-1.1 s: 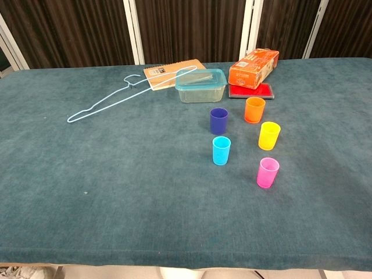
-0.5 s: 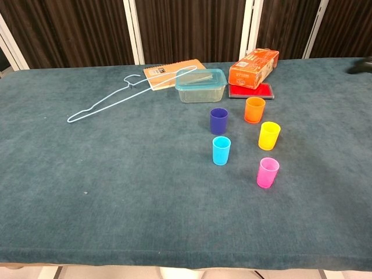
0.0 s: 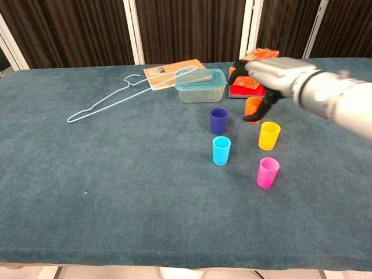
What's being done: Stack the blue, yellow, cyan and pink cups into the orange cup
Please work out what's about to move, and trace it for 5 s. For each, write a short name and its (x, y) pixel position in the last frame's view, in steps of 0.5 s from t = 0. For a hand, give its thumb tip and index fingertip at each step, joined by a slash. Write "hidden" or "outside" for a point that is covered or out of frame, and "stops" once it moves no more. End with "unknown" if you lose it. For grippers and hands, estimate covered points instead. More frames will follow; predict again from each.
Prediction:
dark blue cup: (219, 121) (219, 121) (219, 110) (258, 84) (256, 100) (255, 109) (255, 109) (255, 109) (255, 109) (255, 109) hidden
yellow cup: (269, 135) (269, 135) (269, 135) (269, 135) (269, 135) (269, 135) (269, 135) (266, 113) (261, 89) (256, 105) hidden
right robot hand: (245, 119)/(230, 83) (227, 124)/(219, 103) (222, 115)/(217, 98) (263, 88)/(259, 70) (266, 104)/(256, 80) (282, 119)/(263, 89) (280, 138)/(267, 121) (273, 117)/(265, 100) (266, 91)/(261, 68) (260, 103)/(253, 67) (246, 143)/(224, 103)

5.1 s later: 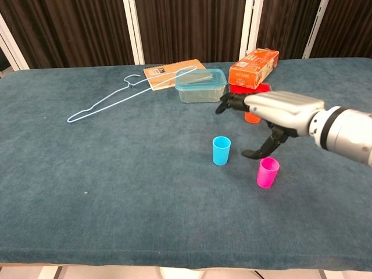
cyan cup: (221, 151) (222, 150) (230, 117) (242, 96) (255, 99) (255, 108) stops
pink cup: (267, 173) (267, 173) (267, 173) (267, 173) (267, 173) (267, 173) (267, 173) (265, 161) (257, 118) (257, 80) (255, 93)
right robot hand: (243, 153)/(217, 112) (228, 156)/(215, 136) (232, 121)/(225, 105) (243, 100)/(238, 81) (256, 102)/(249, 80) (273, 140)/(253, 108) (285, 174)/(258, 150) (274, 167)/(258, 151) (263, 123)/(253, 107) (259, 84)/(256, 69) (257, 96)/(253, 76)

